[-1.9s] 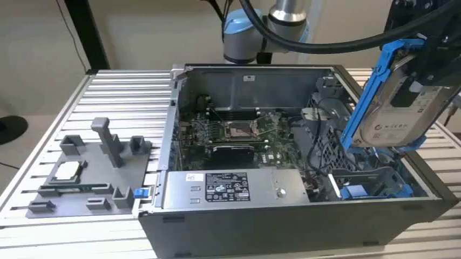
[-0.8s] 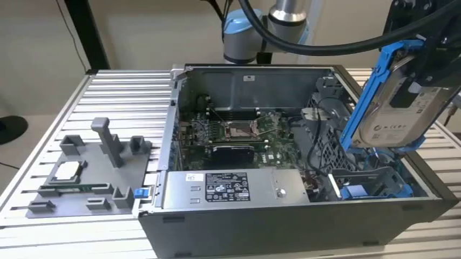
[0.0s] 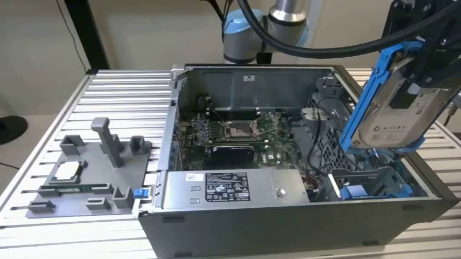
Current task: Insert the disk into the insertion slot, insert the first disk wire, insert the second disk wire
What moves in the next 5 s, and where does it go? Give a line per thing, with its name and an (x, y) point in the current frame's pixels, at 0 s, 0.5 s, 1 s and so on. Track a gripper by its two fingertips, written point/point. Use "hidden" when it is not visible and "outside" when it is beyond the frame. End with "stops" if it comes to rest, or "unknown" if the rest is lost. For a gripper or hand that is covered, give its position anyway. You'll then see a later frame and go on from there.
hard disk in blue caddy: (402, 101) (401, 102) (401, 103) (401, 103) (401, 105) (400, 108) (399, 110) (399, 112) (399, 114) stops
gripper: (390, 99)/(390, 99) (390, 100)/(390, 100) (390, 101)/(390, 101) (389, 101)/(389, 101) (389, 103)/(389, 103) (389, 105)/(389, 105) (389, 108)/(389, 108) (388, 111)/(388, 111) (388, 113)/(388, 113) stops

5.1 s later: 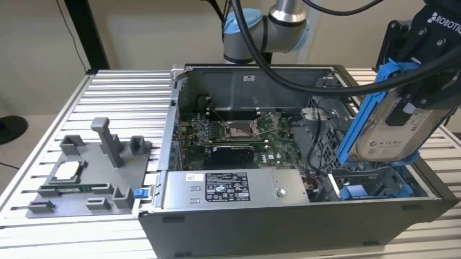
hard disk in blue caddy: (397, 117) (396, 119) (395, 120) (395, 120) (394, 122) (393, 124) (393, 127) (392, 128) stops
gripper: (387, 116)/(387, 116) (385, 118)/(385, 118) (385, 119)/(385, 119) (385, 119)/(385, 119) (384, 120)/(384, 120) (382, 123)/(382, 123) (381, 125)/(381, 125) (380, 126)/(380, 126) (379, 128)/(379, 128) stops

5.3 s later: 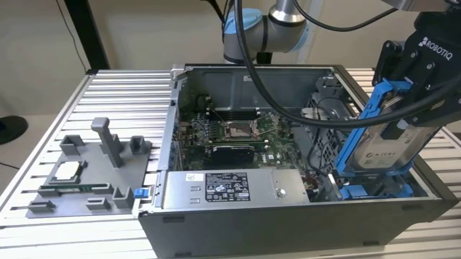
hard disk in blue caddy: (393, 131) (393, 131) (393, 131) (393, 134) (392, 137) (390, 140) (389, 143) (389, 144) (388, 146) stops
gripper: (382, 129)/(382, 129) (382, 129)/(382, 129) (382, 129)/(382, 129) (382, 131)/(382, 131) (381, 135)/(381, 135) (380, 138)/(380, 138) (379, 140)/(379, 140) stops

